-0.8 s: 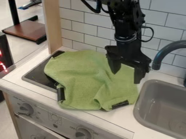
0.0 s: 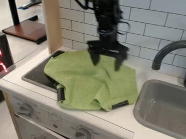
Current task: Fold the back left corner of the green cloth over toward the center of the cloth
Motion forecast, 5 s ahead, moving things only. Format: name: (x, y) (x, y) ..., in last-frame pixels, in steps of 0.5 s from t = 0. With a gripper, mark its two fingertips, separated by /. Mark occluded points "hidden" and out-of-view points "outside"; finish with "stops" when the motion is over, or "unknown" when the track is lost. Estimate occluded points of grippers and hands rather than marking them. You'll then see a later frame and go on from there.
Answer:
green cloth: (92, 80) (92, 80) (92, 80) (92, 80) (92, 80) (91, 79) (91, 79) (92, 79) (93, 79) (94, 80) (96, 83)
black robot gripper: (95, 65)/(117, 71) (71, 54)/(92, 58) (55, 48)/(74, 51) (50, 52)/(68, 55) (49, 57)/(66, 59) (52, 57)/(62, 59) (54, 57)/(59, 58) (57, 57)/(61, 58) (70, 53)/(74, 54) (81, 52)/(86, 53) (86, 62)/(94, 65)

